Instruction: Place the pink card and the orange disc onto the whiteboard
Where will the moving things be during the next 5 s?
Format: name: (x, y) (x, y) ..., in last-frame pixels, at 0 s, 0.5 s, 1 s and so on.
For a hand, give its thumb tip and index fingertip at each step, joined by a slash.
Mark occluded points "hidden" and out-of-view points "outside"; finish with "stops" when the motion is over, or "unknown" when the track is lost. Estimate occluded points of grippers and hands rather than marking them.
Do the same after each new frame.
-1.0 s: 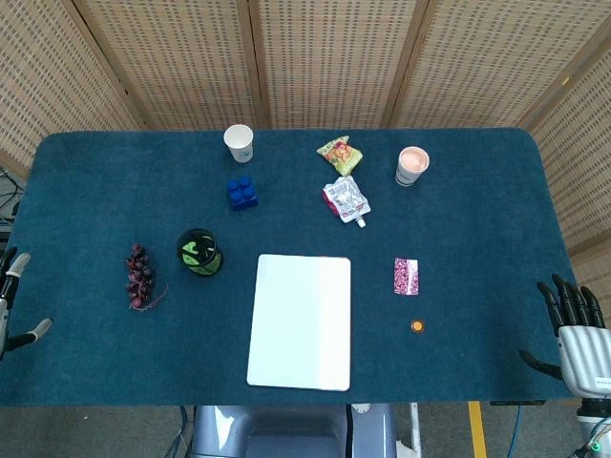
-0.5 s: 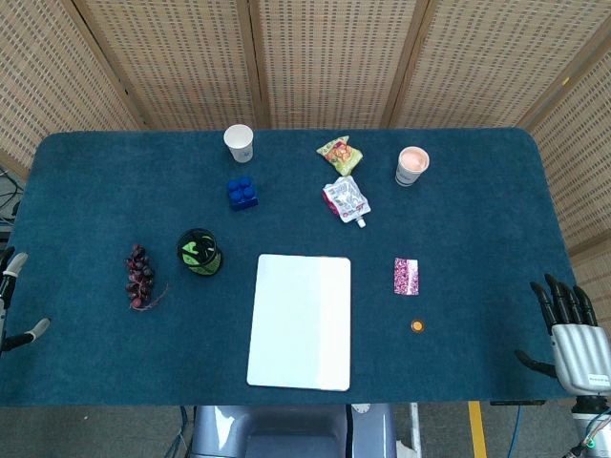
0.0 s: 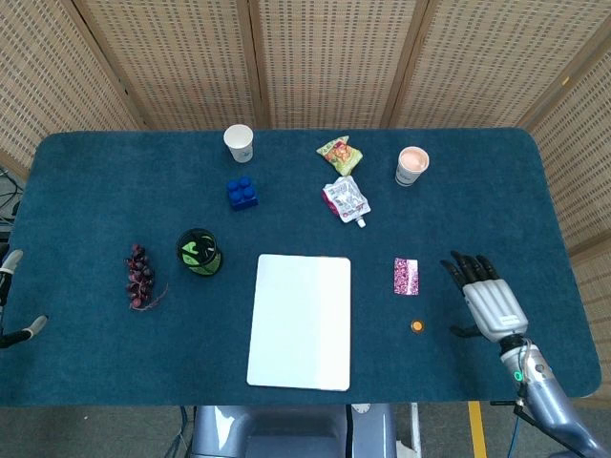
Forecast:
pink patterned card: (406, 277) (406, 277) (406, 277) (406, 277) (406, 277) (406, 277) (400, 277) (373, 282) (325, 304) (300, 295) (300, 295)
right robot hand: (451, 328)/(441, 261) (410, 304)/(404, 244) (411, 297)/(407, 249) (417, 299)/(413, 253) (415, 298)/(411, 254) (414, 297)/(411, 255) (410, 297)/(406, 256) (389, 302)/(380, 258) (334, 318)/(327, 280) (326, 324)/(310, 266) (368, 324)/(351, 273)

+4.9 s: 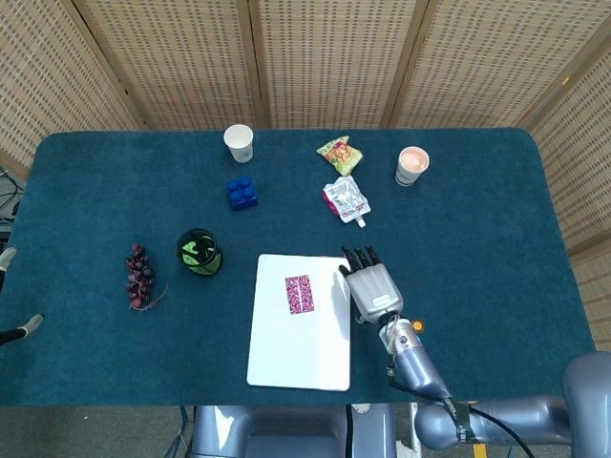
orange disc: (417, 325) hidden hidden (417, 325) (417, 325) (417, 325) (381, 311) (330, 299) (310, 292) (310, 300) (311, 303)
right robot hand: (358, 321)/(341, 267) (411, 337)/(391, 299) (417, 341)/(400, 305) (420, 336)/(408, 305) (420, 333)/(411, 313) (420, 333)/(411, 316) (384, 319)/(375, 301) (334, 308)/(325, 288) (314, 302)/(307, 283) (314, 306)/(301, 265) (331, 301)/(317, 248)

